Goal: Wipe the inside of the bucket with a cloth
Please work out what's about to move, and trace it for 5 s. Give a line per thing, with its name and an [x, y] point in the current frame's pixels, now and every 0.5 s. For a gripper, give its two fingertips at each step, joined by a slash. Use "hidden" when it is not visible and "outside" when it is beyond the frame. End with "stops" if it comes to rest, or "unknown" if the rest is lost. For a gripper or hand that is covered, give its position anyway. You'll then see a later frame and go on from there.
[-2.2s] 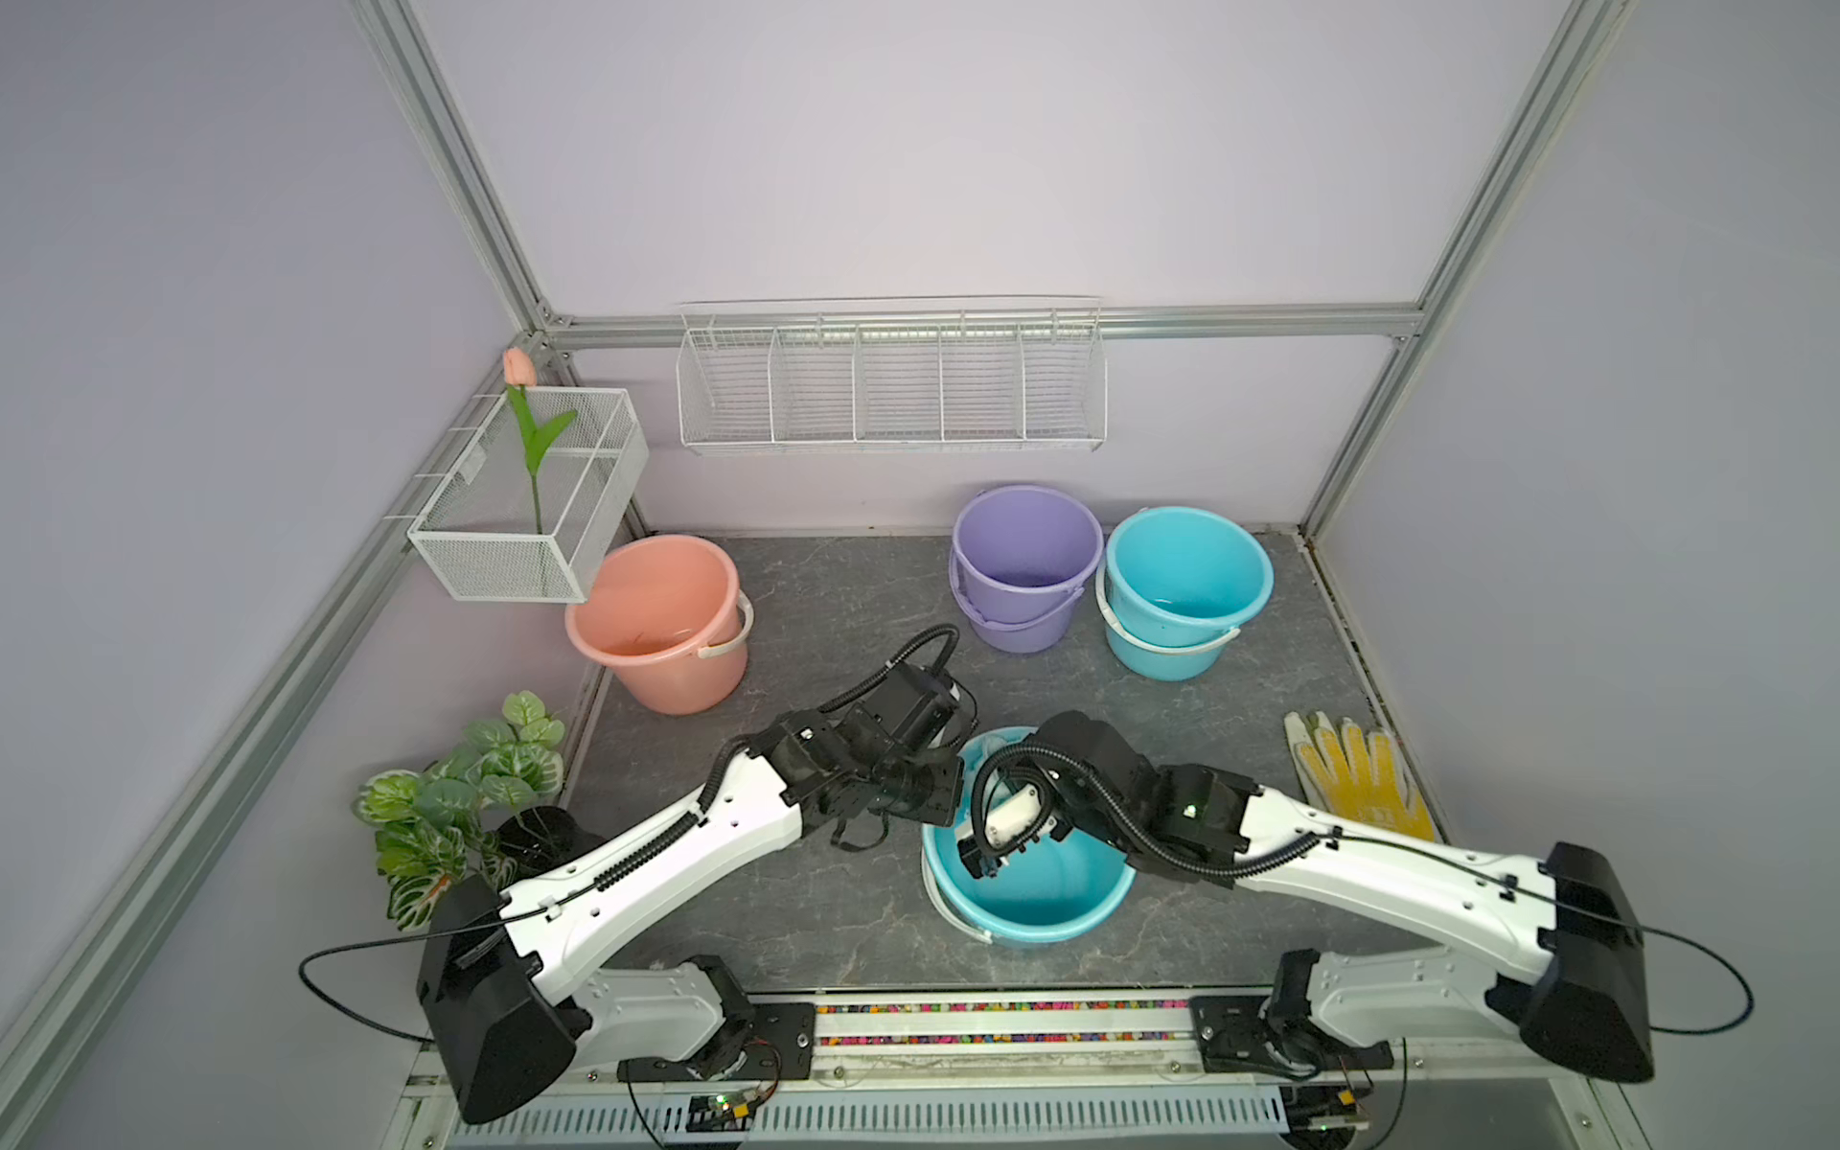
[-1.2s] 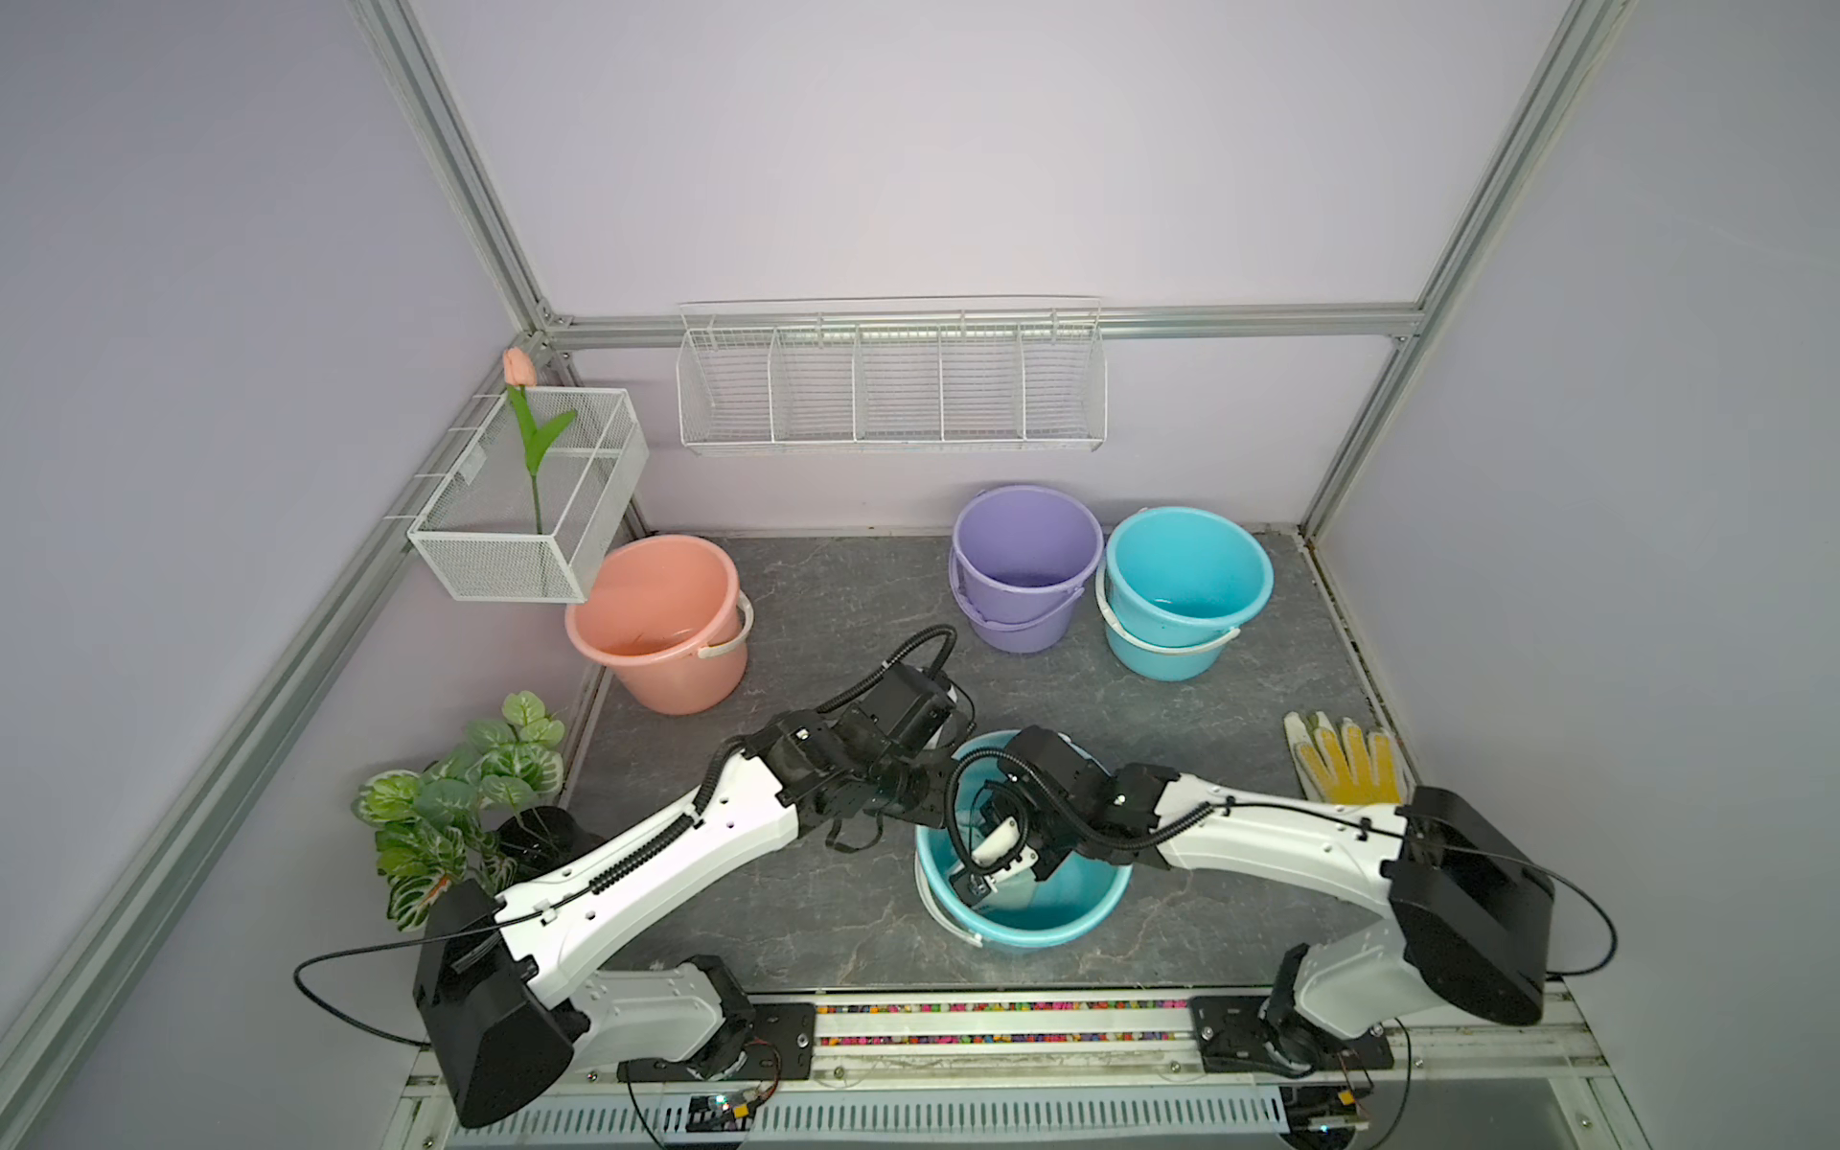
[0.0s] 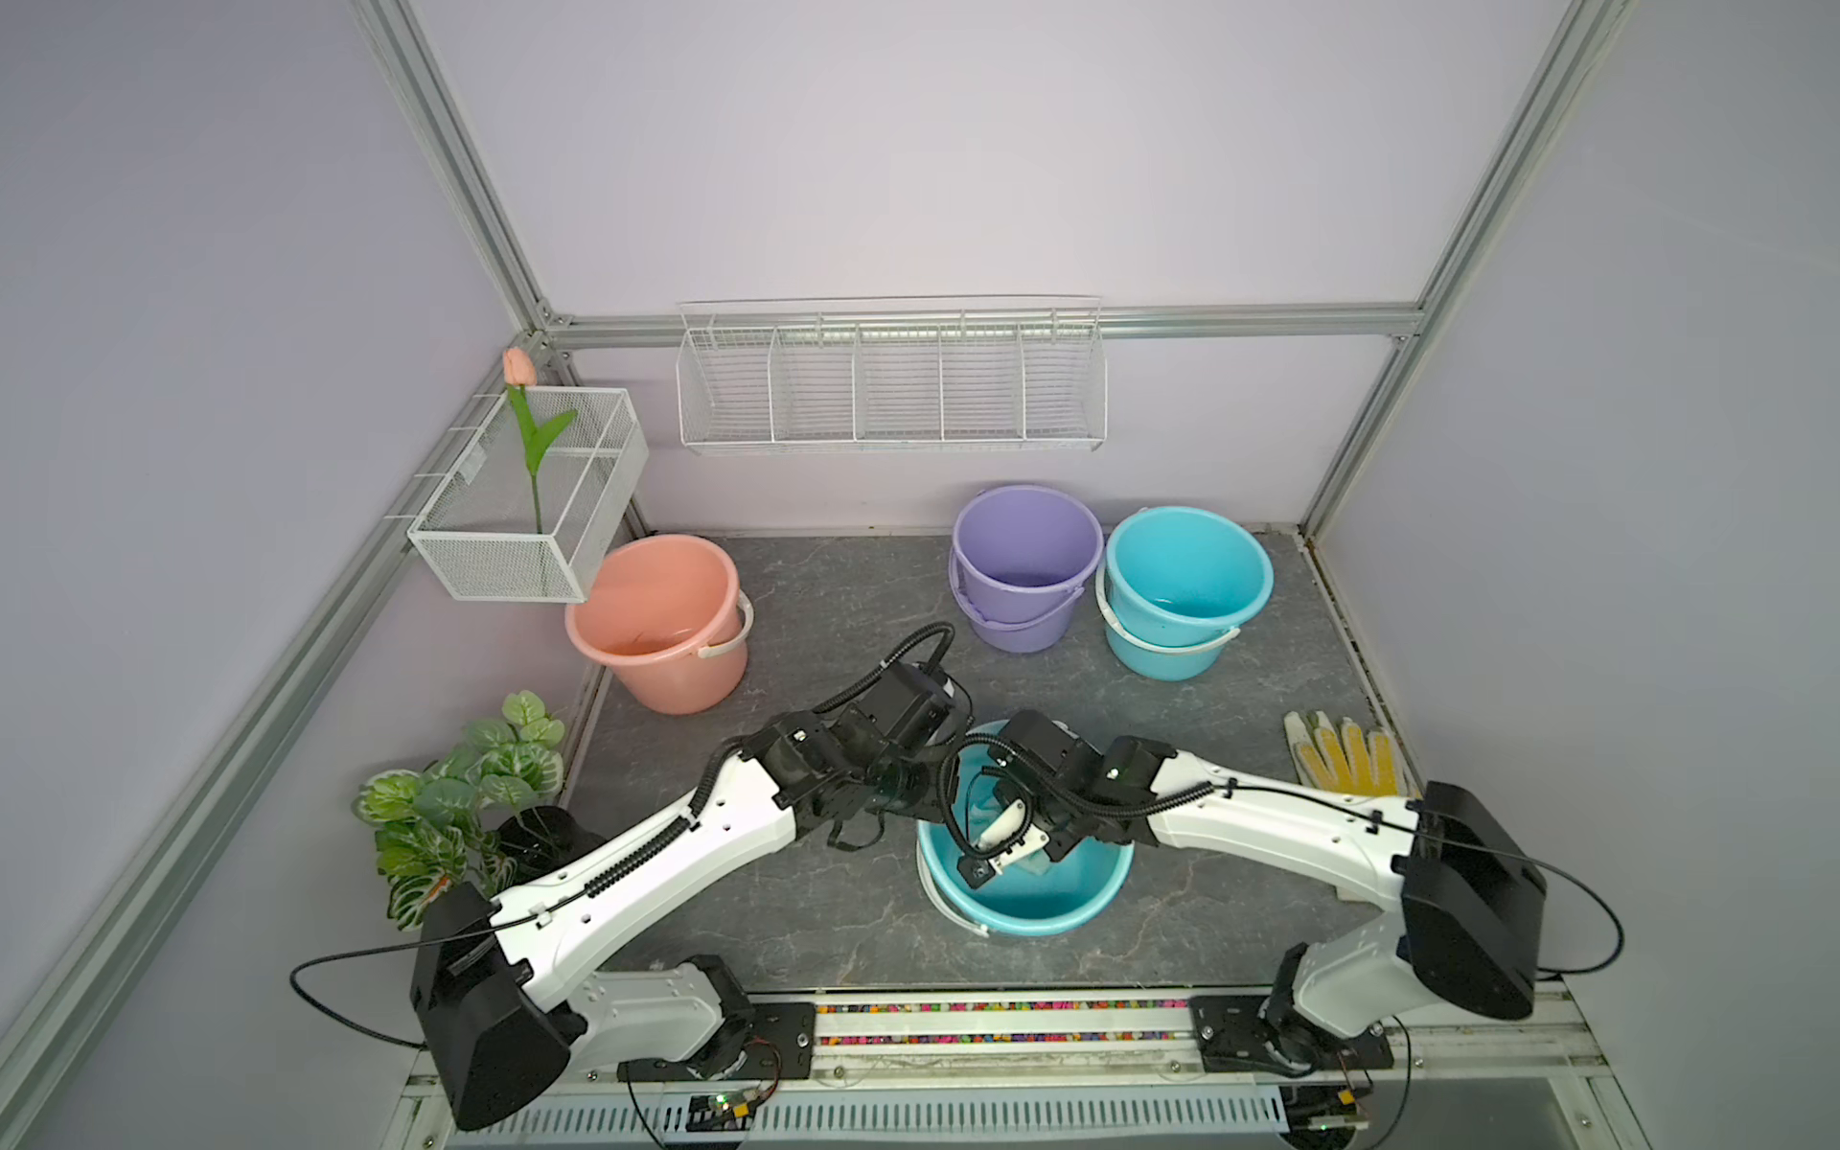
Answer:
mint green cloth: [1021, 854] [1021, 845] [1052, 785] [1050, 791] [1037, 829] [1022, 845] [1015, 845] [1022, 841] [1037, 839] [1035, 851] [1024, 865]
robot's right gripper: [1014, 811]/[1012, 807] [998, 827]/[995, 822] [1044, 778]/[1042, 774] [1064, 789]/[1061, 785] [1040, 803]/[1037, 799] [1031, 812]/[1029, 807] [1026, 805]/[1023, 800] [1042, 807]/[1039, 802] [1084, 793]/[1081, 788] [1057, 815]/[1055, 810] [1024, 843]/[1022, 839]

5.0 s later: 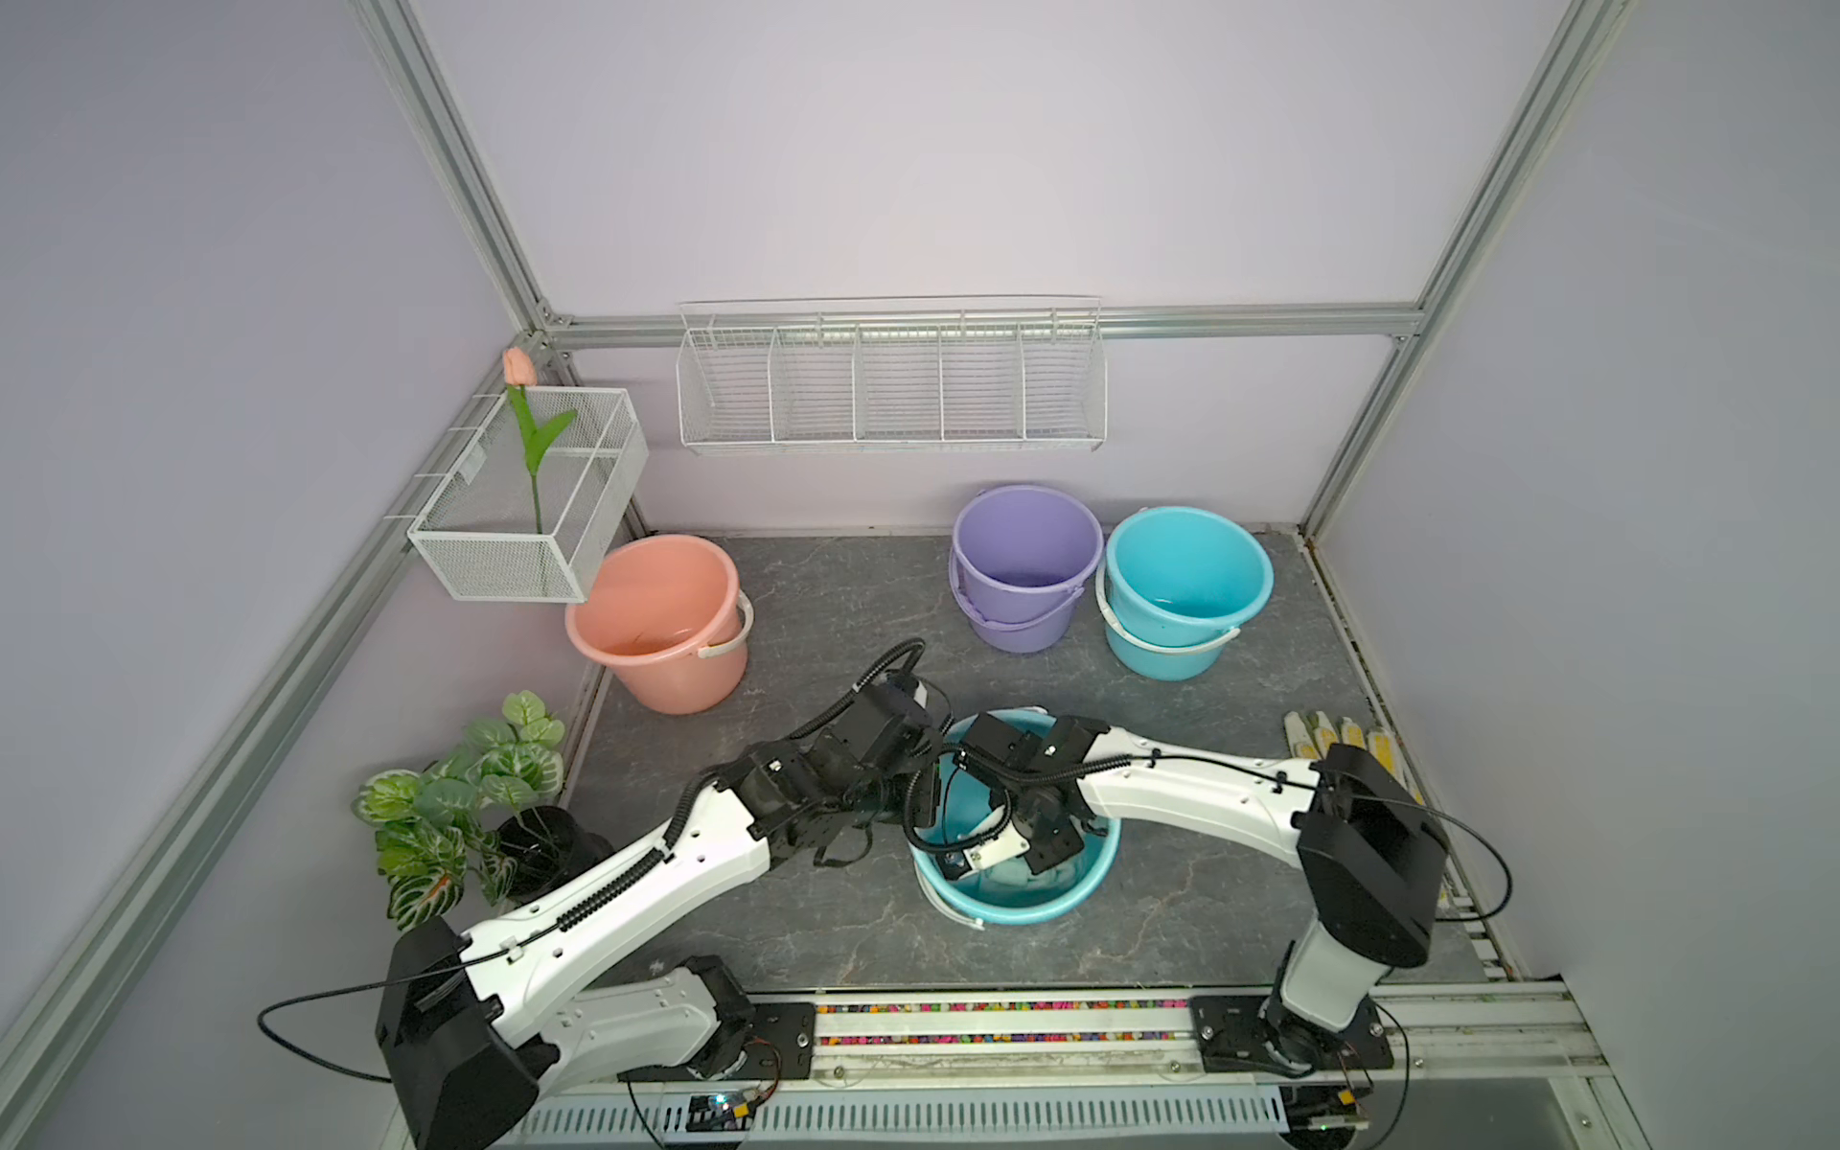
turquoise bucket: [1012, 819] [1013, 816] [1006, 802] [1003, 800] [1010, 818] [1012, 820] [1004, 818] [1003, 815] [1007, 814] [1002, 807] [967, 783]
mint green cloth: [1024, 865] [1020, 849] [1018, 816] [1039, 807] [1077, 819] [1053, 849] [1016, 865] [1008, 866] [1013, 860] [1000, 846] [984, 824]
robot's left gripper: [927, 784]/[935, 785] [932, 778]/[940, 778] [920, 762]/[928, 763] [922, 765]/[929, 765] [933, 781]/[941, 782] [928, 778]/[936, 779] [918, 783]/[925, 783] [912, 781]/[920, 781] [921, 777]/[929, 777] [923, 775]/[931, 775] [869, 760]/[877, 759]
robot's right gripper: [1024, 843]/[1022, 839] [1024, 832]/[1022, 828] [1048, 797]/[1047, 792] [1072, 761]/[1074, 756] [1092, 772]/[1096, 768] [1040, 830]/[1044, 827] [1019, 866]/[1022, 863] [1015, 881]/[1018, 878] [1007, 840]/[1011, 838] [987, 839]/[991, 837] [987, 810]/[991, 809]

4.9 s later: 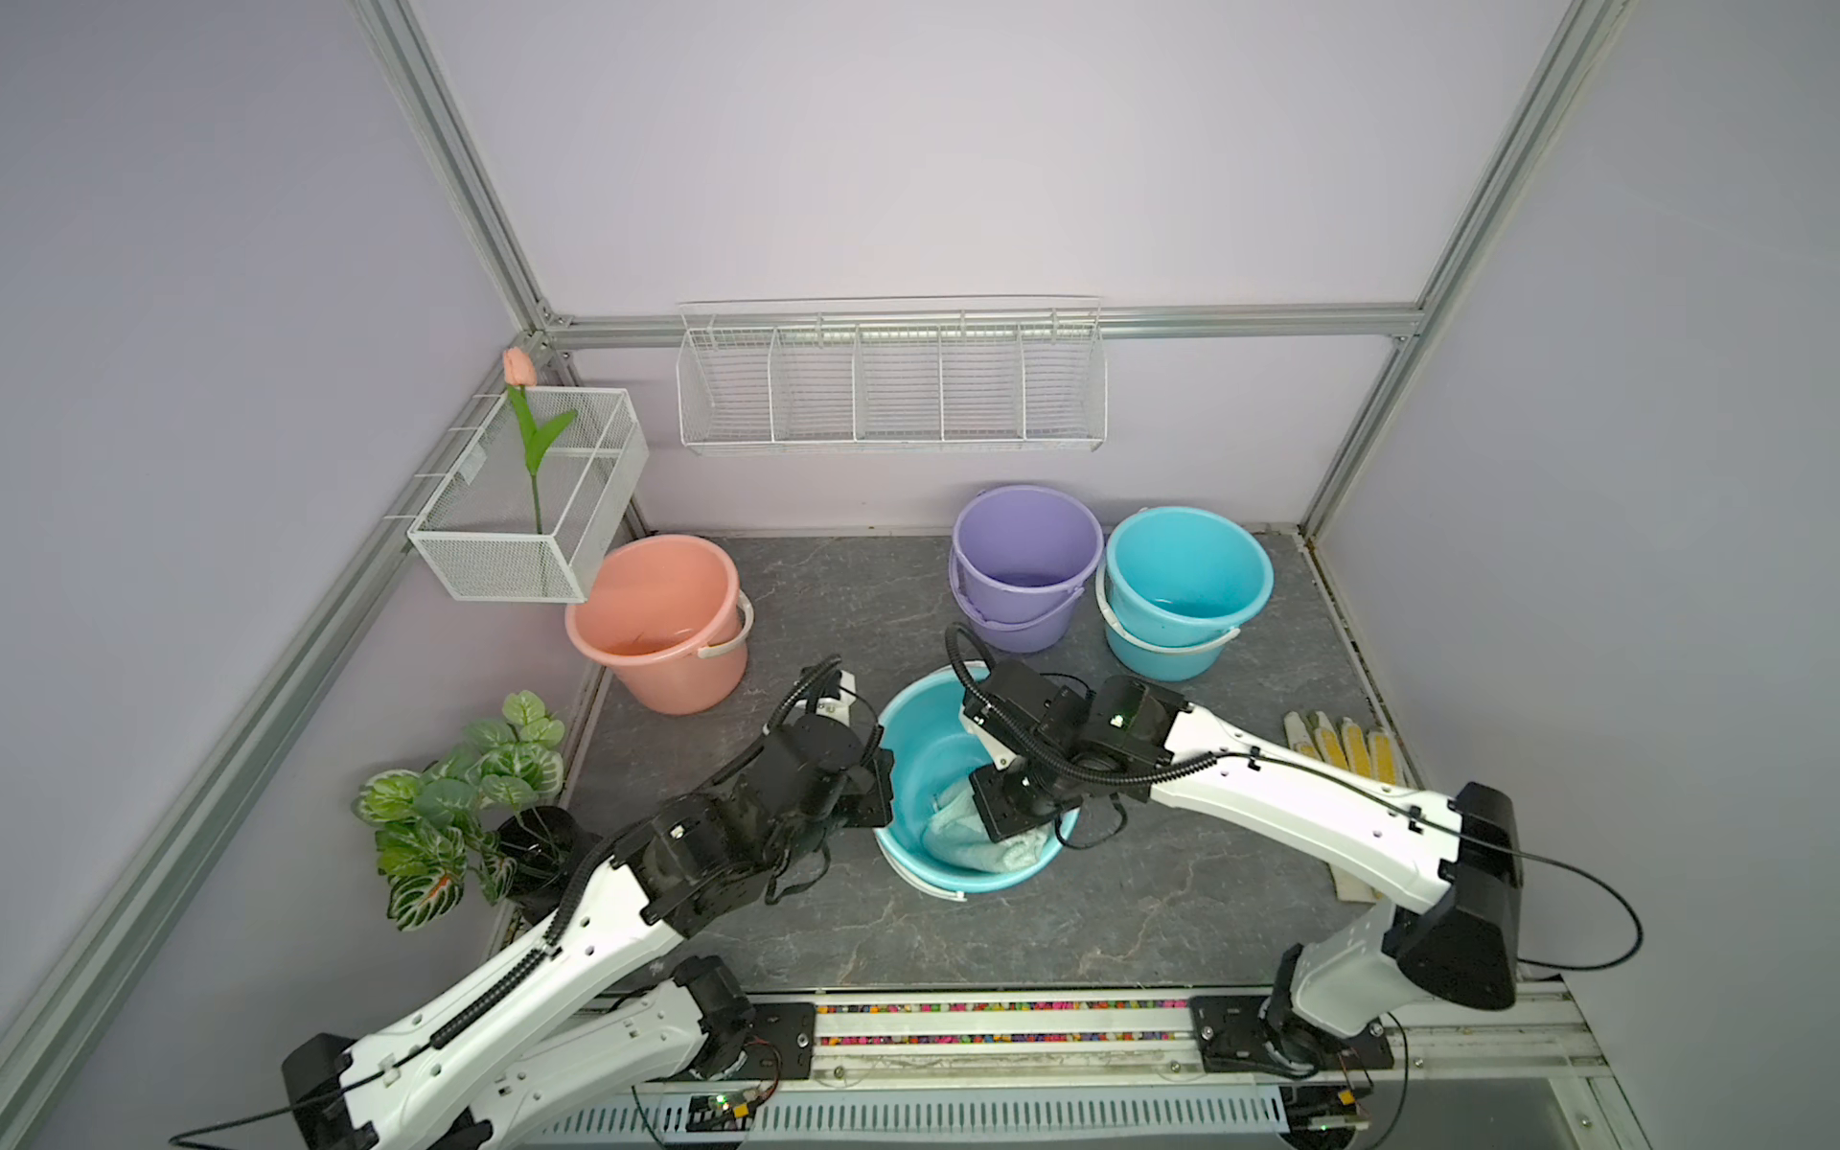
mint green cloth: [986, 825] [978, 822] [978, 819] [963, 819] [970, 853] [972, 857] [965, 843] [954, 835] [952, 837] [949, 842] [972, 808]
robot's right gripper: [984, 816]/[989, 814] [985, 804]/[990, 802] [983, 799]/[988, 798] [964, 797]/[968, 796] [936, 853]/[940, 853] [938, 879]/[942, 879] [940, 853]/[944, 852] [918, 834]/[921, 835] [913, 841]/[916, 844] [919, 838]/[923, 840] [955, 795]/[959, 795]

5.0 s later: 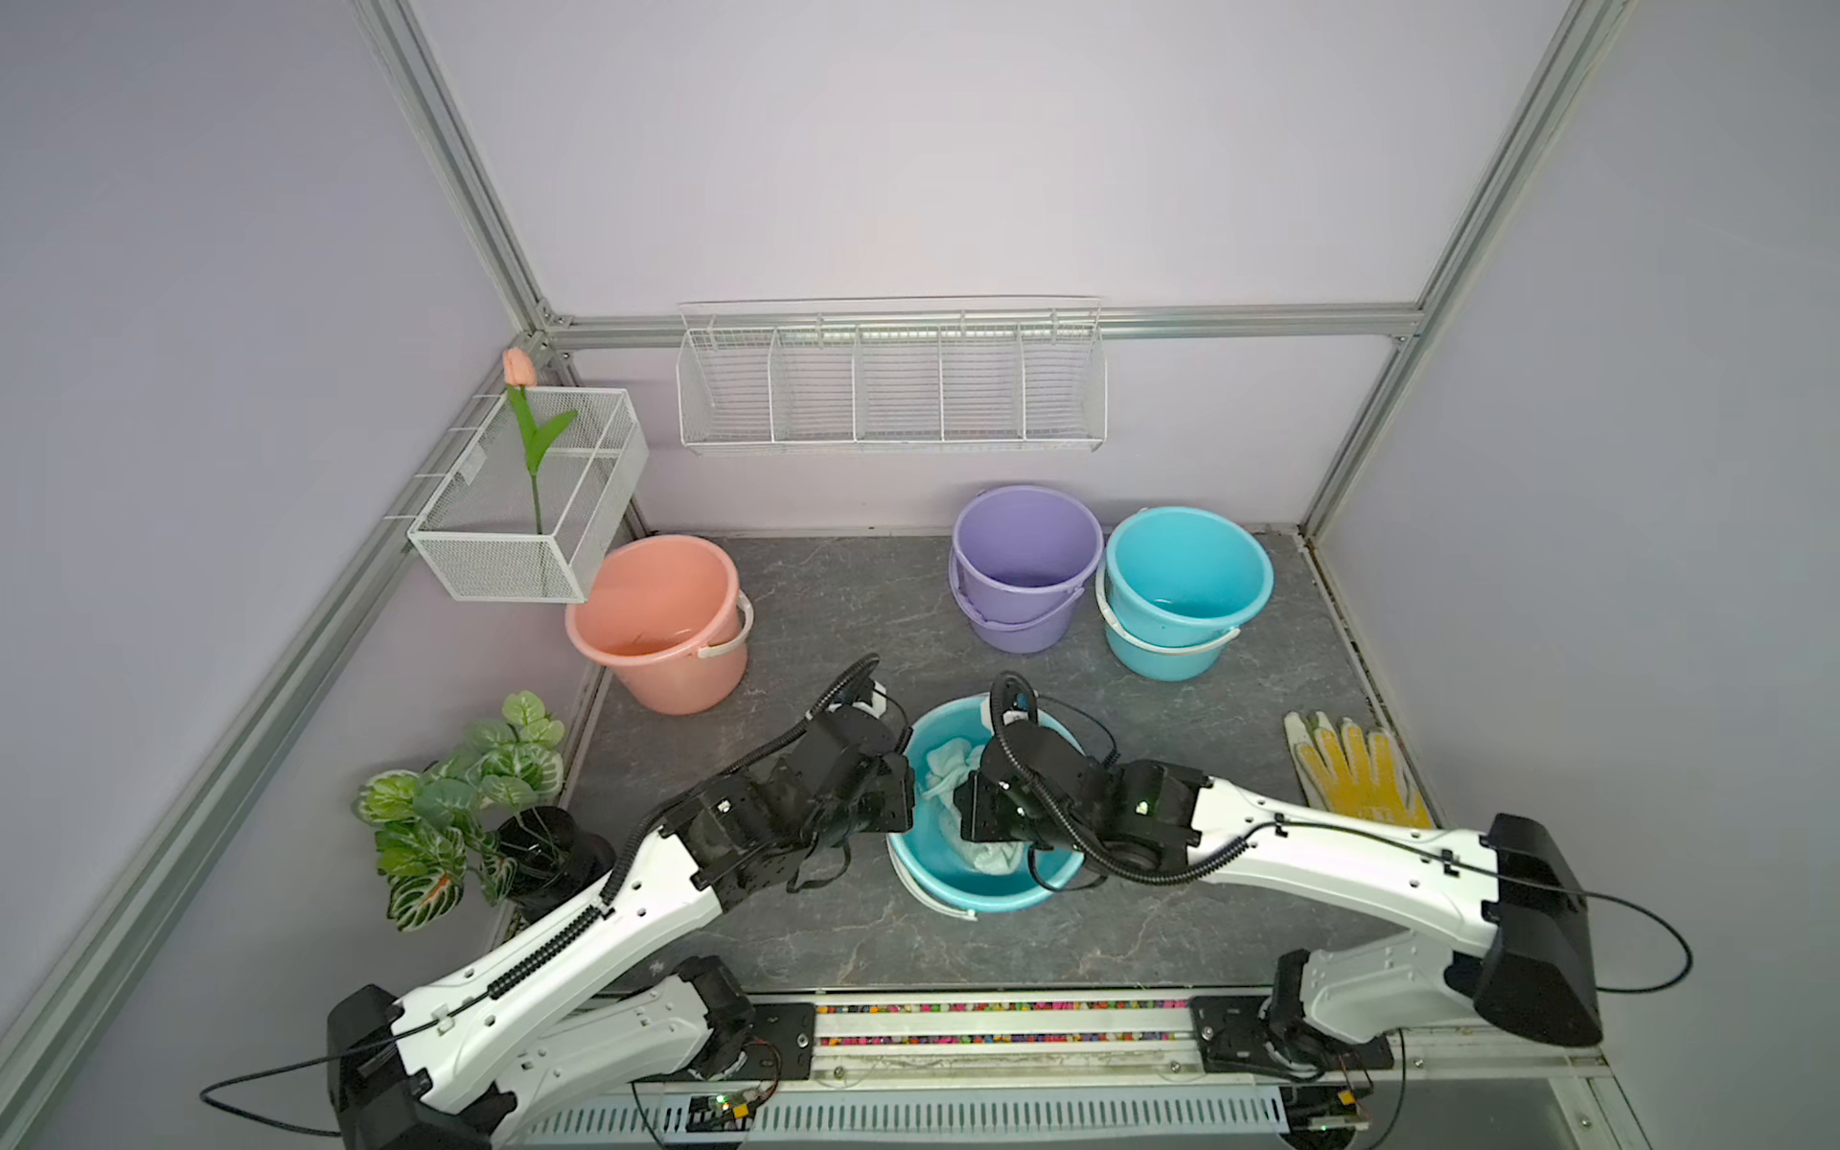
turquoise bucket: [986, 805] [999, 818] [1015, 843] [1015, 858] [1005, 860] [1003, 847] [1006, 838] stops
mint green cloth: [972, 808] [980, 767] [993, 767] [980, 804] [974, 841] [965, 818] [995, 776] [995, 799] hidden [995, 814] [1006, 791]
robot's left gripper: [903, 776]/[910, 776] [910, 781]/[918, 781] [937, 794]/[944, 796] [940, 805]/[947, 807] [937, 804]/[943, 806] [928, 794]/[936, 796] [927, 788]/[934, 790] stops
robot's right gripper: [955, 795]/[959, 795] [989, 761]/[993, 758] [996, 775]/[996, 770] [970, 804]/[968, 800] [964, 846]/[960, 844] [961, 822]/[959, 818] [1012, 767]/[1009, 763] [1002, 767]/[999, 764] [973, 817]/[970, 813] [977, 799]/[975, 796] [1034, 747]/[1032, 743]

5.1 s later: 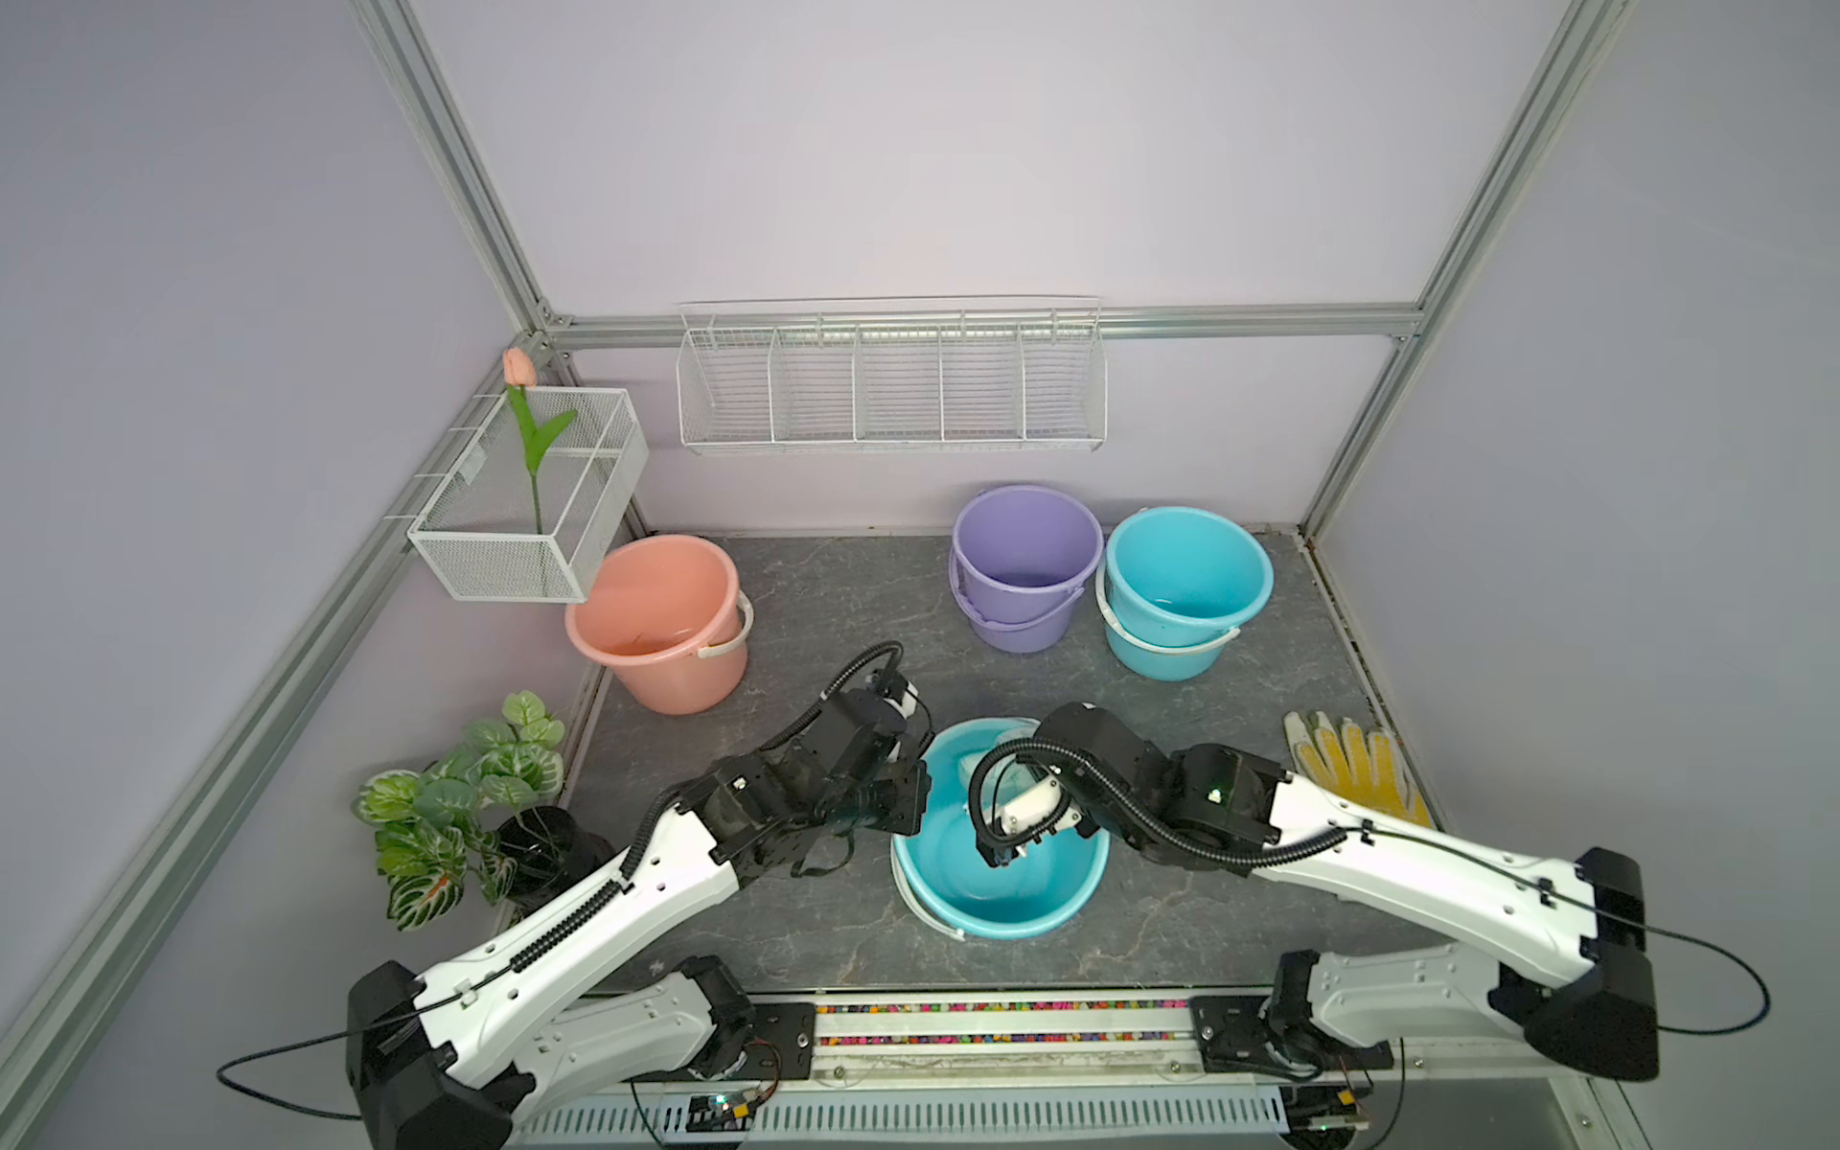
turquoise bucket: [998, 828] [995, 828] [993, 834] [999, 835] [1000, 836] [998, 834] [996, 831] [992, 822] [948, 731] [903, 640] [875, 580]
mint green cloth: [1009, 785] [1012, 858] [984, 857] [962, 810] [996, 794] [1079, 819] [1037, 814] [983, 801] [1031, 746] [1079, 690] [1105, 663]
robot's left gripper: [920, 783]/[927, 784] [920, 783]/[927, 784] [914, 789]/[921, 790] [925, 790]/[932, 792] [925, 787]/[932, 788] [919, 785]/[926, 787] [920, 786]/[927, 787] [917, 784]/[924, 784] [885, 739]/[892, 738] [827, 652]/[833, 648] [794, 586]/[799, 581]
robot's right gripper: [1039, 750]/[1036, 746] [1011, 802]/[1008, 798] [988, 836]/[985, 833] [955, 787]/[952, 783] [966, 756]/[963, 753] [1064, 790]/[1061, 786] [1041, 899]/[1038, 894] [922, 829]/[922, 823] [1017, 707]/[1020, 703] [1126, 659]/[1130, 656] [1150, 665]/[1155, 662]

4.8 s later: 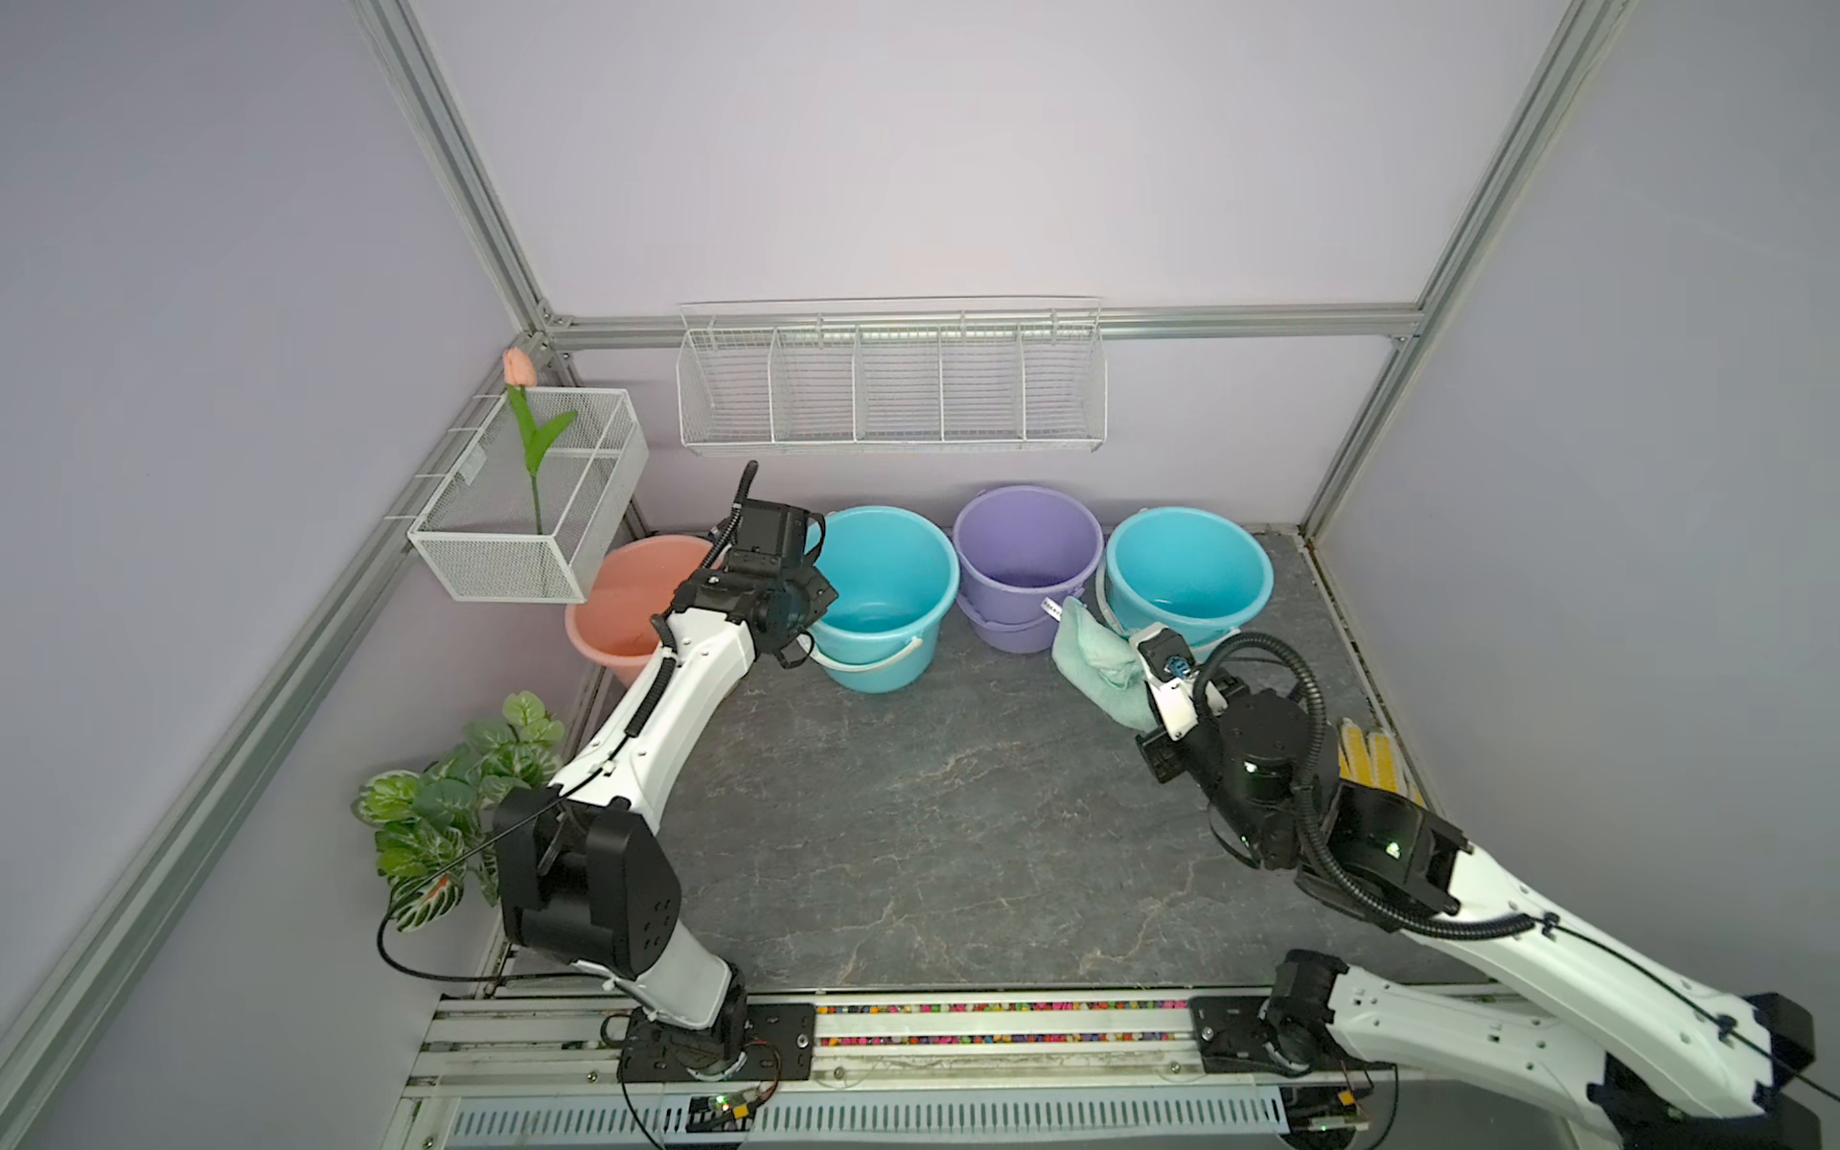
turquoise bucket: [877, 595] [873, 563] [871, 548] stops
mint green cloth: [1101, 664] [1110, 662] [1114, 658] [1110, 654] [1100, 656] [1093, 658] [1090, 658] [1090, 661] [1092, 664] [1109, 654] [1139, 635]
salmon pink bucket: [664, 621] [664, 621] [664, 621] [664, 621] [664, 621] [664, 621] [664, 621] [696, 609] [716, 620] [808, 683] [923, 747]
robot's left gripper: [802, 606]/[808, 601] [808, 572]/[812, 567] [810, 563]/[825, 546] [788, 550]/[818, 517] [720, 657]/[750, 605] [665, 697]/[678, 632] [668, 691]/[676, 631] [679, 676]/[682, 653] [684, 692]/[686, 682] [719, 729]/[724, 719] [860, 763]/[869, 758]
robot's right gripper: [1141, 665]/[1146, 662] [1154, 664]/[1159, 661] [1158, 662]/[1163, 660] [1154, 654]/[1159, 651] [1140, 656]/[1145, 653] [1135, 658]/[1140, 655] [1132, 659]/[1137, 656] [1131, 661]/[1136, 657] [1131, 663]/[1136, 660] [1141, 660]/[1146, 657] [1181, 640]/[1186, 638]

